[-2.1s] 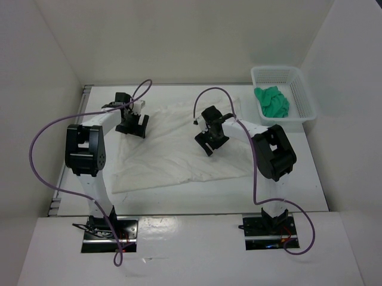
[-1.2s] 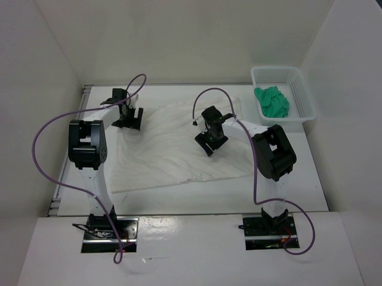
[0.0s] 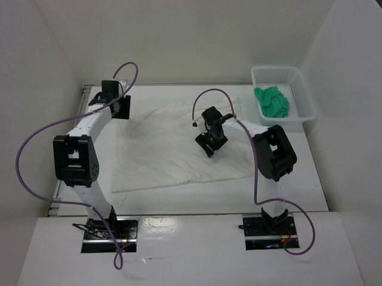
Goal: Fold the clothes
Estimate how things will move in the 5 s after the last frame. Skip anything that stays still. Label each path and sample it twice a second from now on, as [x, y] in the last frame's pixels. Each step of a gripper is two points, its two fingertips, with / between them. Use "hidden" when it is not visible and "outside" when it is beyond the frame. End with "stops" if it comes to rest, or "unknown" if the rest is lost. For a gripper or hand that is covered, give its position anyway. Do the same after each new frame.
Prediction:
robot's left gripper: [112, 115]/[126, 116] [122, 127]/[132, 129] [122, 122]/[131, 124] [125, 124]/[129, 125] [122, 114]/[123, 114] [115, 110]/[116, 110] [113, 102]/[120, 102] [94, 88]/[109, 87] [101, 135]/[121, 141] [99, 169]/[116, 174] [102, 177]/[118, 181]
robot's right gripper: [209, 157]/[218, 148] [209, 157]/[218, 149] [209, 157]/[218, 149] [209, 157]/[217, 149] [210, 157]/[217, 150] [210, 157]/[217, 150] [210, 157]/[217, 150] [215, 152]/[228, 141] [233, 149]/[249, 139] [256, 146]/[274, 143] [254, 146]/[271, 143]

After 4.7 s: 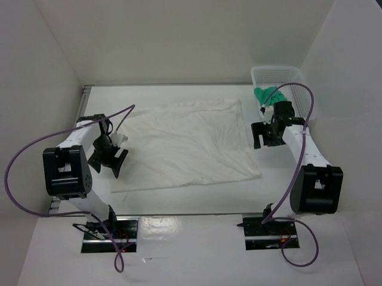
white garment: [182, 146] [182, 146] [182, 146] [182, 146] [181, 140] [181, 134] [181, 130] stops
robot's left gripper: [100, 172]/[117, 177] [102, 177]/[118, 181] [120, 150]/[136, 153] [120, 154]/[137, 157] [120, 153]/[137, 155] [121, 133]/[138, 136] [107, 131]/[125, 132] [100, 159]/[115, 158] [110, 160]/[117, 159] [107, 161]/[117, 159] [107, 162]/[114, 160]
robot's right gripper: [255, 147]/[272, 145] [251, 146]/[268, 144] [229, 159]/[245, 154] [228, 157]/[245, 152] [227, 154]/[244, 150] [226, 150]/[243, 146] [225, 139]/[242, 134] [241, 140]/[259, 137] stops

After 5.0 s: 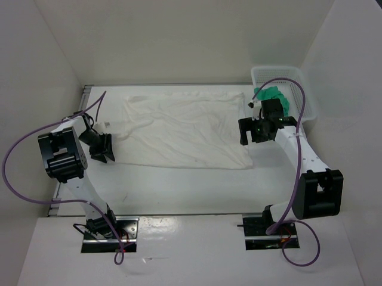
white garment: [182, 130] [182, 130] [182, 130] [182, 130] [182, 130] [182, 130] [182, 130] [182, 127] [181, 119] [172, 123] [177, 119]
robot's left gripper: [107, 162]/[114, 160] [111, 161]/[117, 160] [116, 160]/[116, 160] [116, 160]/[116, 160] [116, 159]/[116, 159] [116, 159]/[116, 159] [116, 159]/[116, 159] [116, 159]/[116, 159] [104, 137]/[104, 137] [85, 107]/[85, 107] [77, 99]/[77, 99]
robot's right gripper: [241, 142]/[260, 139] [241, 142]/[260, 138] [242, 145]/[260, 142] [245, 153]/[263, 152] [242, 159]/[256, 159] [241, 163]/[254, 163] [240, 165]/[249, 165] [242, 167]/[242, 167] [246, 137]/[246, 137] [256, 108]/[256, 108] [271, 92]/[271, 92]

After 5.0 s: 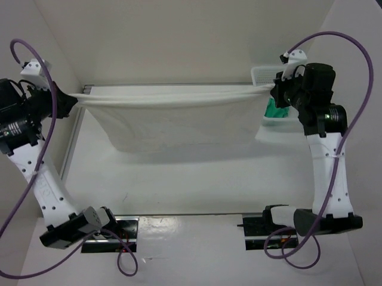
white garment: [178, 119] [178, 140] [179, 154] [180, 163] [182, 172] [181, 164] [180, 156] [178, 144] [178, 137] [183, 146] [184, 151]
robot's left gripper: [76, 98]/[76, 98] [62, 102]/[62, 102] [53, 129]/[53, 129] [51, 152]/[51, 152] [67, 141]/[67, 141] [91, 141]/[91, 141] [99, 127]/[99, 127] [103, 108]/[103, 108] [107, 110]/[107, 110] [109, 140]/[109, 140] [107, 161]/[107, 161]
robot's right gripper: [272, 91]/[272, 91] [292, 92]/[292, 92] [286, 102]/[286, 102] [292, 114]/[292, 114] [278, 118]/[278, 118] [258, 125]/[258, 125] [247, 114]/[247, 114] [239, 98]/[239, 98] [236, 96]/[236, 96] [247, 115]/[247, 115] [255, 136]/[255, 136]

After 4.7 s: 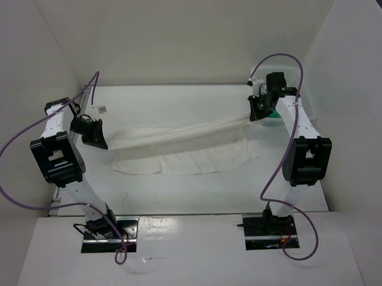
white garment: [184, 148] [184, 152] [184, 157] [184, 160] [184, 160] [184, 160] [184, 160] [184, 160] [185, 157] [187, 153] [186, 153]
robot's left gripper: [107, 148]/[107, 148] [108, 167]/[108, 167] [109, 175]/[109, 175] [101, 178]/[107, 178] [102, 157]/[110, 158] [117, 148]/[125, 149] [117, 146]/[125, 147] [120, 147]/[125, 148] [123, 147]/[123, 147] [121, 147]/[121, 147] [114, 134]/[120, 135]
robot's right gripper: [252, 119]/[252, 119] [257, 145]/[257, 145] [258, 159]/[259, 159] [257, 171]/[263, 166] [244, 149]/[258, 141] [237, 145]/[251, 138] [235, 136]/[250, 129] [235, 138]/[248, 131] [242, 136]/[242, 135] [246, 127]/[246, 126] [242, 123]/[250, 120]

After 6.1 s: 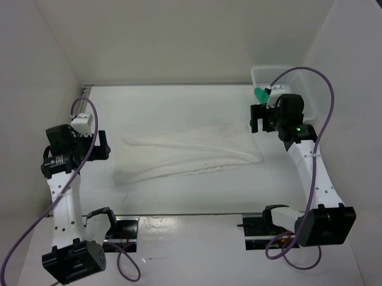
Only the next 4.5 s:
robot's left gripper: [88, 148]/[110, 148] [83, 142]/[106, 143] stops
robot's right gripper: [251, 123]/[271, 119] [251, 123]/[272, 119] [252, 123]/[273, 120] [251, 125]/[271, 122] [260, 116]/[282, 115] [257, 120]/[278, 119] [254, 124]/[275, 122] [254, 124]/[274, 123] [253, 126]/[273, 125] [252, 128]/[273, 126]

